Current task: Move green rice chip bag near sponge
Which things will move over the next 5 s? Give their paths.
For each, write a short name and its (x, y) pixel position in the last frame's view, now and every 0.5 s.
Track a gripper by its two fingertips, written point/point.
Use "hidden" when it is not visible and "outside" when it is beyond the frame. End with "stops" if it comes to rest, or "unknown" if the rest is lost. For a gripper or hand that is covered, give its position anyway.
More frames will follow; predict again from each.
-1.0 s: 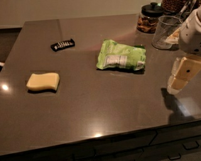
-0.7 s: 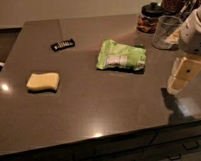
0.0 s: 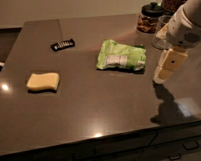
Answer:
green rice chip bag: (121, 57) (121, 57) (121, 57) (121, 57) (121, 57) (121, 56) (120, 55) (109, 52) (91, 51) (77, 56) (70, 59)
robot gripper: (158, 81)/(157, 36) (145, 75)/(146, 35) (132, 68)/(136, 35) (122, 65)/(127, 35) (121, 67)/(125, 39) (120, 67)/(124, 43) (119, 63)/(122, 52) (108, 59)/(110, 53) (92, 59)/(93, 53) (79, 63)/(79, 56) (72, 66)/(73, 58)

